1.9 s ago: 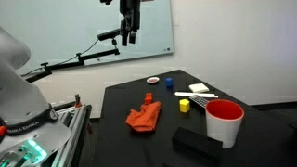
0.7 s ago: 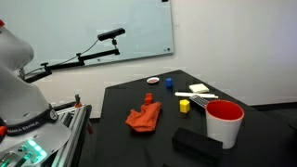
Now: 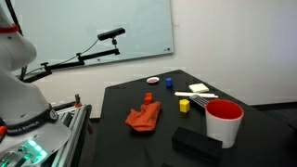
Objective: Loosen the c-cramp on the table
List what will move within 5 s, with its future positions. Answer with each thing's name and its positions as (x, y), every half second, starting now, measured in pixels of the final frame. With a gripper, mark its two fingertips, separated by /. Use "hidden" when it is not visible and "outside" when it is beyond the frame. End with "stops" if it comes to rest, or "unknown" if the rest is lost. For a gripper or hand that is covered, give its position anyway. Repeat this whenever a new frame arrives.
gripper: outside (238, 25)/(221, 25) (265, 44)/(243, 40) (295, 59)/(268, 51) outside/(276, 67) outside/(278, 69) (288, 95)/(270, 82) outside/(284, 94) outside outside/(292, 103) outside/(293, 101)

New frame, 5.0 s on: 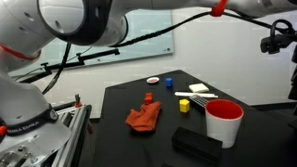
gripper: outside/(293, 101) outside outside outside outside outside outside outside outside outside outside

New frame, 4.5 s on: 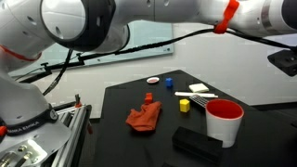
gripper: outside outside outside outside outside/(295, 111) outside/(275, 86) outside/(286, 76) outside outside/(287, 89) outside outside

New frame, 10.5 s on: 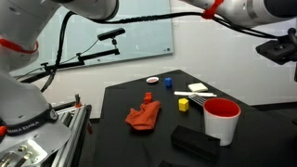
gripper: outside outside outside outside outside outside outside outside outside outside outside/(270, 54)

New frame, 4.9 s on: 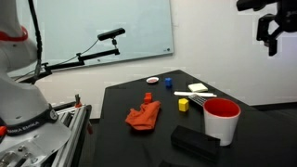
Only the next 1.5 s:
gripper: outside/(276, 57) (280, 54)/(245, 52) (216, 74)/(197, 70) (193, 67)/(179, 64)

